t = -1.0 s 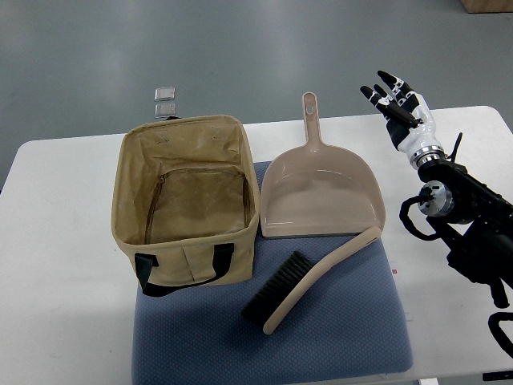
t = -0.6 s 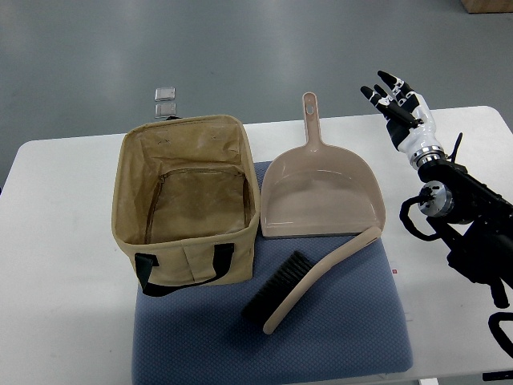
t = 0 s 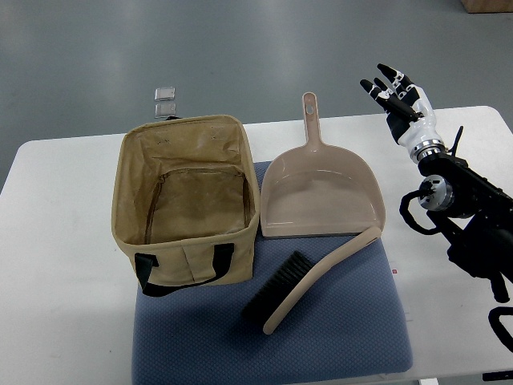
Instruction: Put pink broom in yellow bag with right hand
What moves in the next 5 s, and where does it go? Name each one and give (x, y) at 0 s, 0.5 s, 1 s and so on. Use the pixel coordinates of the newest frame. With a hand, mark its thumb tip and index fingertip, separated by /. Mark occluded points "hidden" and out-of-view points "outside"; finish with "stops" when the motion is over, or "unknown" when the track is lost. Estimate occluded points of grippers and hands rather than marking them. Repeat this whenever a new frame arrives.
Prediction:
black and white robot hand: (374, 93)/(362, 82) (385, 89)/(372, 78) (347, 99)/(354, 65) (350, 161)/(342, 135) (354, 223)/(329, 204) (354, 255)/(324, 238) (354, 261)/(325, 245) (349, 259)/(325, 247) (342, 251)/(324, 247) (340, 249)/(324, 244) (341, 246)/(326, 241)

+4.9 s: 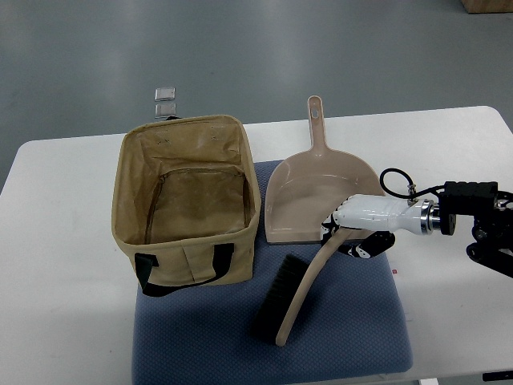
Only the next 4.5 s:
pink broom with black bristles: (302, 283) (314, 263) (309, 214) (293, 147) (276, 80) (200, 158) (200, 192) stops
black and white robot hand: (338, 249)/(323, 244) (354, 233)/(339, 228) (355, 187)/(340, 180) (346, 121)/(331, 111) (336, 56)/(321, 43) (249, 128)/(234, 120) (257, 155)/(234, 136) (302, 93)/(299, 65) (350, 66)/(350, 40) (382, 79)/(367, 66)

